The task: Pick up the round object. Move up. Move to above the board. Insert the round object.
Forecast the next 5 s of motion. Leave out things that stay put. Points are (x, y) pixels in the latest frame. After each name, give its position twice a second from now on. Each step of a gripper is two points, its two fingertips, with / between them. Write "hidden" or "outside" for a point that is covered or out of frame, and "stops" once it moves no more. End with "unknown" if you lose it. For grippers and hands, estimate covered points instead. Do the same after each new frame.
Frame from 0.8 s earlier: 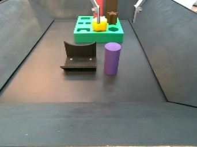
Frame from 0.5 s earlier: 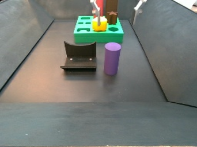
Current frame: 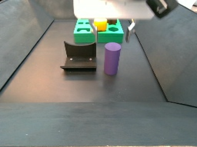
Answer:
purple cylinder: (112, 59) (119, 59) (121, 58) (121, 57) (122, 51) (124, 38) (127, 20) (128, 7) (126, 3) hidden hidden
gripper: (99, 42)/(125, 42) (108, 58)/(131, 58) (115, 59)/(125, 59) (115, 57)/(126, 57) (116, 52)/(127, 52) (118, 39)/(129, 39) (121, 20)/(133, 20) outside outside outside outside

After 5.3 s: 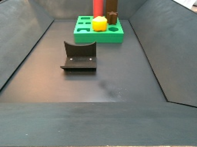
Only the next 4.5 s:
purple cylinder: hidden hidden hidden (102, 2) (100, 3) (99, 6) (98, 9) (98, 12) (100, 12) (98, 18)
gripper: outside outside outside outside outside (95, 2)/(102, 3) (94, 10)/(101, 10) (95, 12)/(102, 13) (96, 12)/(103, 12) (94, 20)/(101, 20)

